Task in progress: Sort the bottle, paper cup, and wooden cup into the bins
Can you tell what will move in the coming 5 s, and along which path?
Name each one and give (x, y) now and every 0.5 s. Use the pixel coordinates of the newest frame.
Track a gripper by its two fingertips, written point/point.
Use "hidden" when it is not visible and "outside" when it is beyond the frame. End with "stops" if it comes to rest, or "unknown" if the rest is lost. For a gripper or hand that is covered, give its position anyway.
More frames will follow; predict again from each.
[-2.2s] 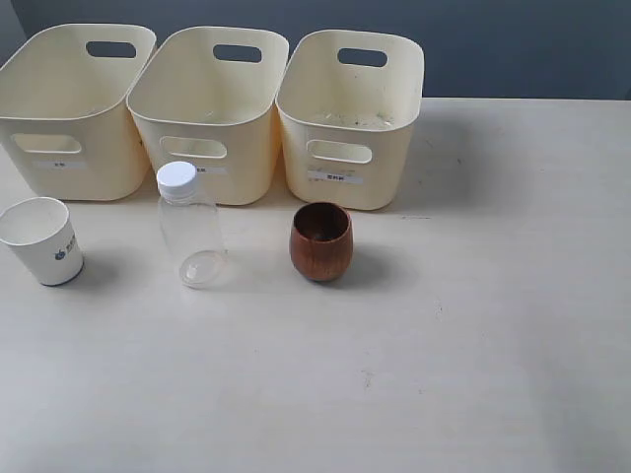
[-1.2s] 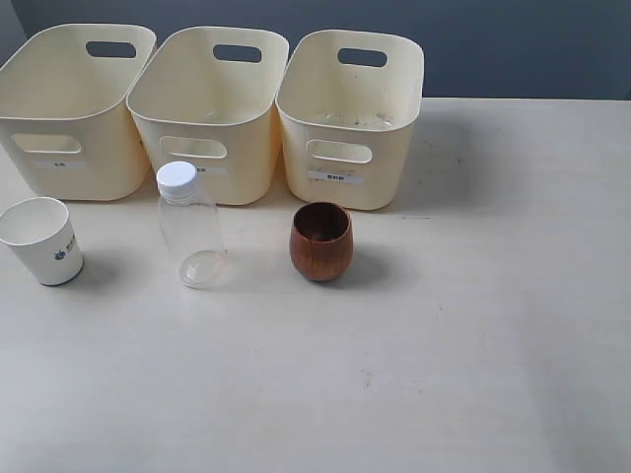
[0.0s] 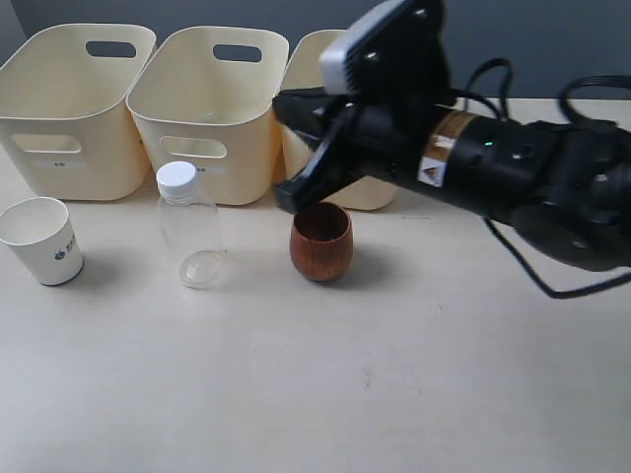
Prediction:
clear plastic bottle with white cap: (190, 227) (190, 227) (190, 227) (190, 227) (198, 125) (287, 32) (367, 52) (377, 87) (375, 109) hidden hidden
black robot gripper: (281, 198)/(277, 103) (200, 233)/(160, 188) (175, 241)/(146, 193) (158, 235)/(146, 184) (157, 128)/(149, 72) (250, 24)/(258, 1) (332, 42)/(352, 16) (338, 76)/(358, 41) (333, 97)/(350, 66) (326, 139)/(334, 109) (317, 195)/(312, 163)

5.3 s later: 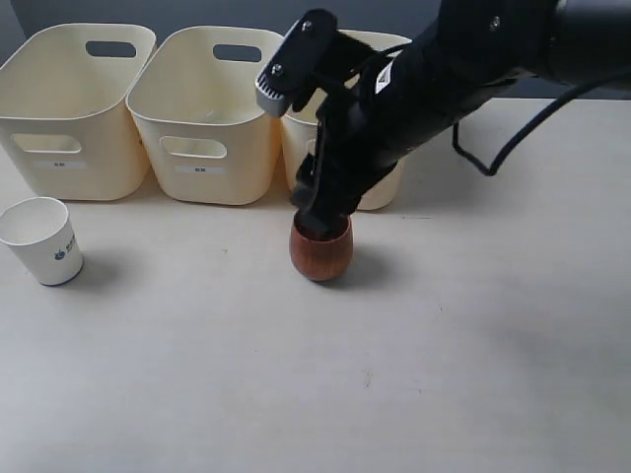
brown wooden cup: (321, 241) (318, 235) (314, 228) (213, 99) (114, 30) (90, 70) (81, 113) (78, 97) (85, 93) hidden hidden
black robot gripper: (312, 225)/(300, 192) (297, 246)/(292, 210) (287, 266)/(290, 219) (191, 165)/(197, 108) (105, 106)/(105, 48) (95, 134)/(87, 79) (95, 141)/(77, 93) (92, 109)/(73, 66) (86, 112)/(64, 81) (82, 260)/(46, 244) (85, 281)/(43, 252)

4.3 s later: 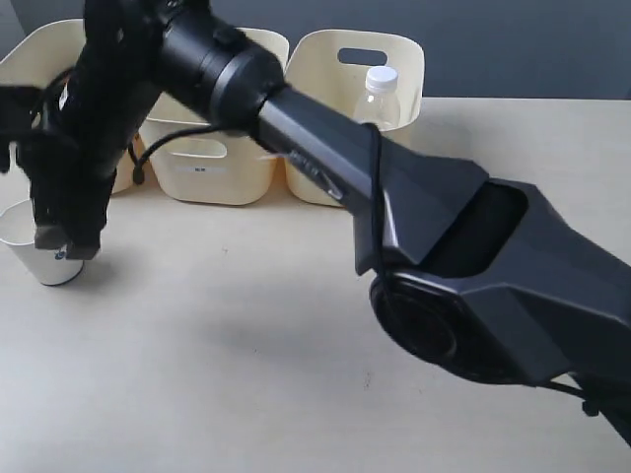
white paper cup: (42, 241) (42, 241) (42, 241) (38, 135) (67, 21) (226, 66) (232, 95) (228, 119) (225, 126) stops
black robot gripper: (81, 253)/(47, 241) (84, 274)/(44, 250) (88, 295)/(42, 258) (72, 195)/(39, 148) (79, 68)/(66, 20) (208, 97)/(214, 57) (212, 126)/(219, 83) (211, 127)/(217, 83) (198, 84)/(202, 45) outside outside

